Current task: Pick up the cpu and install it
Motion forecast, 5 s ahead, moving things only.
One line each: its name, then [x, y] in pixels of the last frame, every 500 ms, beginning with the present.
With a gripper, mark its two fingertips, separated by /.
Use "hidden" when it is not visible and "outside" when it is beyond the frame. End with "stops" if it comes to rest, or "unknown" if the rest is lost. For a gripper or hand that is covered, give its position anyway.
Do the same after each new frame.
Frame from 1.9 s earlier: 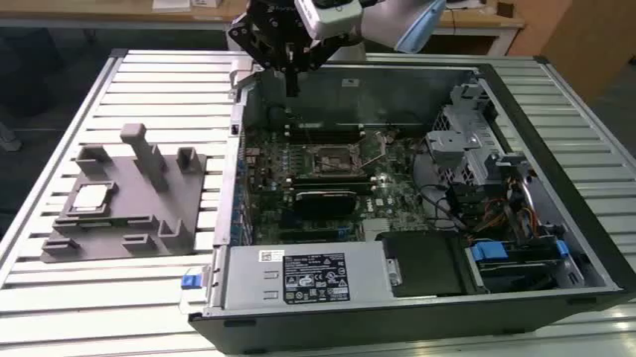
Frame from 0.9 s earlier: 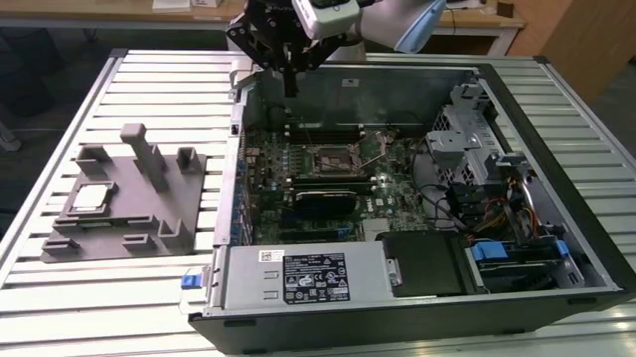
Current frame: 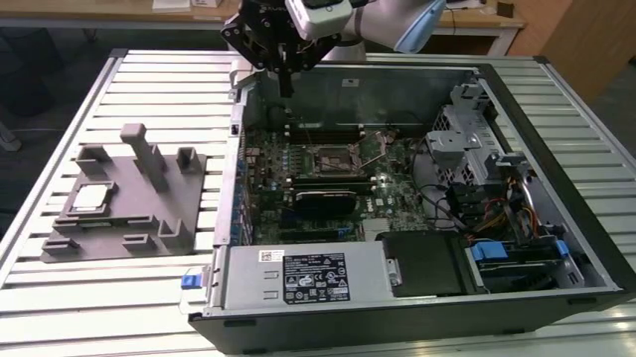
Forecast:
gripper: [288, 102]/[287, 102] [287, 102]/[287, 102] [284, 102]/[284, 102] [281, 103]/[281, 103] [278, 103]/[278, 103] [275, 103]/[275, 103] [273, 103]/[272, 103] [270, 103]/[270, 103] [268, 103]/[267, 103] stops

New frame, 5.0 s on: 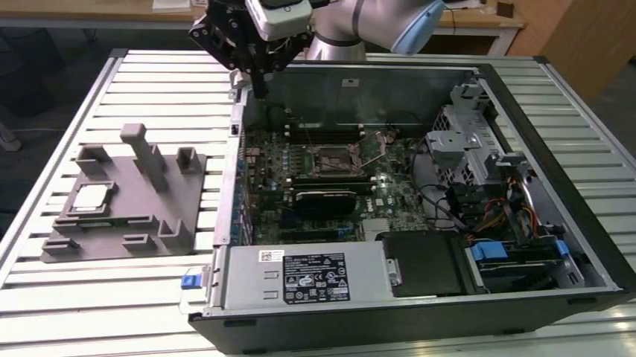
gripper: [263, 103]/[263, 103] [261, 103]/[260, 103] [258, 103]/[258, 103] [256, 103]/[255, 103] [253, 103]/[253, 103] [251, 103]/[250, 103] [248, 104]/[248, 104] [246, 104]/[245, 104] [243, 104]/[243, 104] stops

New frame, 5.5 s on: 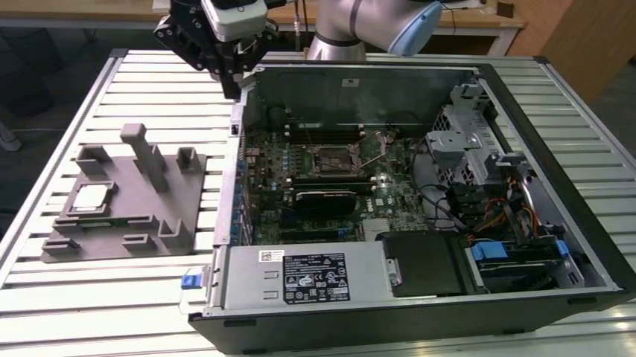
gripper: [236, 104]/[236, 104] [234, 104]/[233, 104] [231, 104]/[231, 104] [229, 104]/[229, 104] [227, 104]/[226, 104] [225, 104]/[224, 104] [222, 104]/[221, 104] [219, 105]/[219, 105] [216, 105]/[216, 105] [214, 105]/[213, 105] [211, 105]/[210, 105]

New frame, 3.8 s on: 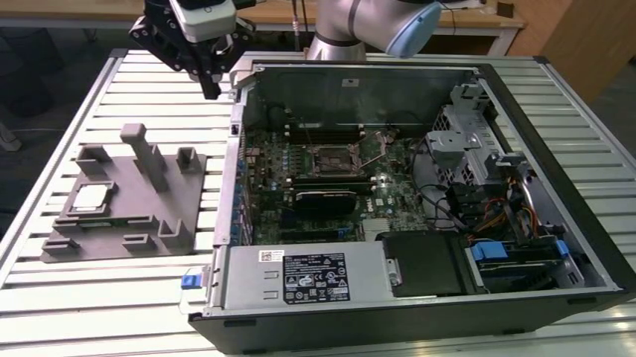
gripper: [217, 105]/[217, 105] [215, 105]/[214, 105] [212, 105]/[211, 105] [209, 105]/[209, 105] [206, 105]/[206, 105] [203, 105]/[203, 105] [200, 105]/[200, 105] [197, 105]/[197, 105] [194, 106]/[194, 106] [191, 106]/[191, 106] [188, 106]/[188, 106]

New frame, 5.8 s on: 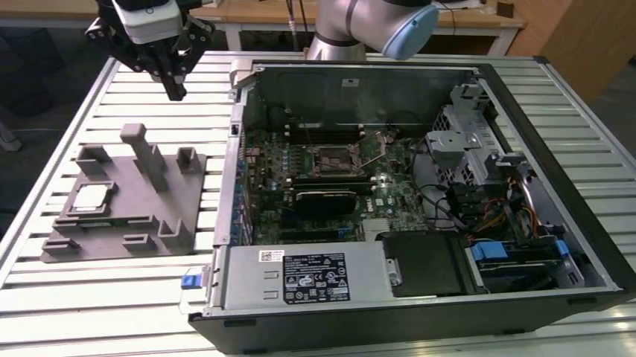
gripper: [184, 106]/[183, 106] [181, 106]/[180, 106] [178, 106]/[177, 106] [175, 106]/[174, 106] [172, 106]/[171, 106] [169, 107]/[169, 107] [166, 107]/[165, 107] [162, 107]/[161, 107] [159, 107]/[158, 107] [155, 107]/[155, 107] [152, 107]/[151, 107]

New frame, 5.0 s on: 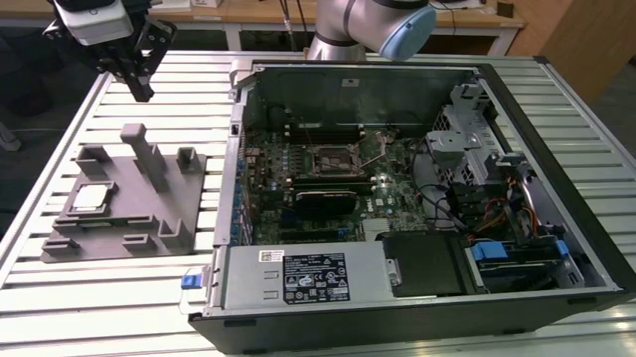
gripper: [152, 107]/[151, 107] [148, 107]/[148, 107] [145, 108]/[145, 108] [142, 108]/[141, 108] [138, 108]/[138, 108] [135, 108]/[135, 108] [132, 108]/[132, 108] [130, 109]/[129, 109] [127, 109]/[126, 109] [124, 109]/[123, 109] [121, 110]/[121, 110]

